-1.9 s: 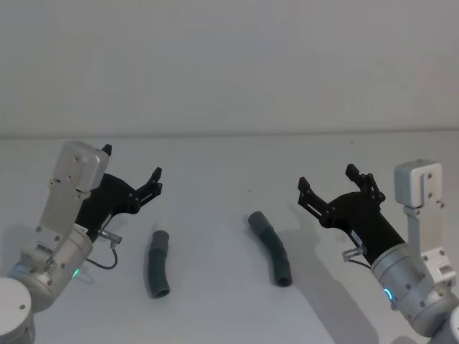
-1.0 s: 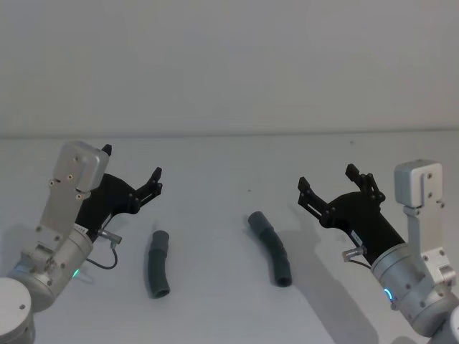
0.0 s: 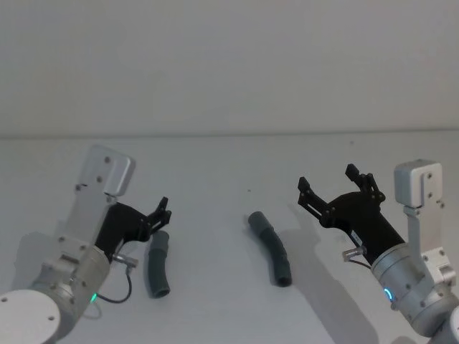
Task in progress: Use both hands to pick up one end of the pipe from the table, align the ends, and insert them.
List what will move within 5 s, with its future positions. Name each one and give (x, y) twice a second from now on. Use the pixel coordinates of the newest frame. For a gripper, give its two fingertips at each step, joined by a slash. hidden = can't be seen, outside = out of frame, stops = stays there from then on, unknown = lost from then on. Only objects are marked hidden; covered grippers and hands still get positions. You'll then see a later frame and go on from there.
gray hose with white connector: (158, 260) (158, 260) (158, 260) (158, 260) (158, 260) (158, 260) (158, 260) (161, 260) (162, 258) (158, 251) (147, 226)
robot's left gripper: (114, 181)/(164, 202) (116, 215)/(167, 233) (116, 236)/(167, 251) (121, 242)/(171, 253) (126, 243)/(175, 254) (132, 242)/(181, 254) (141, 245)/(188, 257) (148, 248)/(184, 257) (156, 251)/(172, 254) (150, 241)/(166, 245) (141, 210)/(156, 217)

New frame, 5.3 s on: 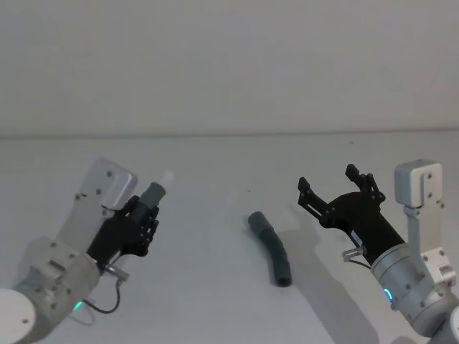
gray hose with white connector: (141, 211) (138, 209) (129, 223) (120, 238) (110, 243) (108, 241) (107, 238) stops
robot's left gripper: (139, 200)/(154, 209) (138, 198)/(151, 209) (134, 209)/(143, 224) (124, 228)/(129, 246) (114, 236)/(114, 254) (110, 231)/(110, 249) stops
robot's right gripper: (302, 180)/(348, 166) (302, 180)/(348, 166) (302, 180)/(348, 166) (302, 180)/(348, 166) (302, 180)/(348, 166) (302, 180)/(348, 166) (298, 178)/(344, 161) (284, 191)/(328, 171) (279, 210)/(324, 193) (268, 227)/(311, 209) (260, 238)/(302, 217)

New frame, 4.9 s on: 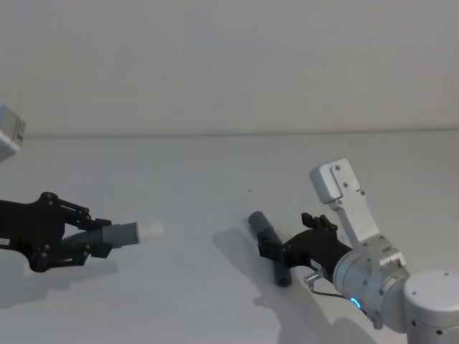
gray hose with open socket: (273, 247) (273, 247) (273, 247) (273, 247) (273, 247) (274, 247) (275, 239) (274, 221) (271, 201) (268, 195) (269, 199)
robot's right gripper: (260, 236)/(302, 216) (259, 242)/(300, 222) (255, 246)/(296, 227) (254, 250)/(295, 231) (257, 251)/(292, 234) (267, 248)/(284, 241) (271, 244)/(280, 240) (272, 223)/(279, 218) (269, 203)/(276, 196) (266, 196)/(271, 187) (269, 202)/(273, 191)

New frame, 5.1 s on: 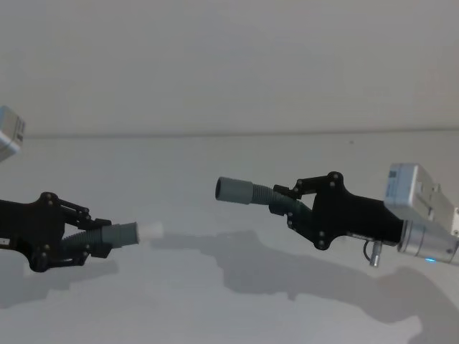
gray hose with white connector: (106, 236) (107, 237) (110, 238) (114, 240) stops
gray hose with open socket: (270, 199) (277, 213) (279, 231) (274, 238) (269, 234) (264, 229) (257, 226) (251, 226) (247, 228) (241, 230) (234, 231)
robot's left gripper: (110, 229)/(111, 246) (111, 229)/(111, 246) (115, 229)/(115, 247) (119, 232)/(118, 251) stops
robot's right gripper: (271, 203)/(274, 192) (280, 217)/(280, 203) (284, 238)/(282, 224) (280, 244)/(277, 230) (273, 235)/(271, 222) (267, 233)/(266, 220) (258, 230)/(257, 217) (252, 226)/(252, 214) (248, 230)/(248, 218) (246, 235)/(246, 222) (235, 235)/(235, 222)

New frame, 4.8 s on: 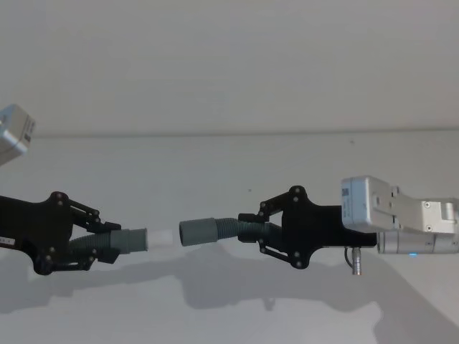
gray hose with open socket: (237, 229) (229, 234) (227, 242) (225, 248) (222, 253) (221, 252) (222, 250) (222, 249) (216, 247) (210, 245) (206, 244)
robot's right gripper: (240, 234)/(240, 221) (231, 240)/(231, 227) (229, 248)/(229, 234) (228, 254)/(228, 241) (225, 259)/(224, 245) (222, 260)/(221, 247) (226, 256)/(226, 243) (226, 254)/(226, 241) (216, 250)/(215, 237) (208, 251)/(208, 237) (205, 251)/(205, 237)

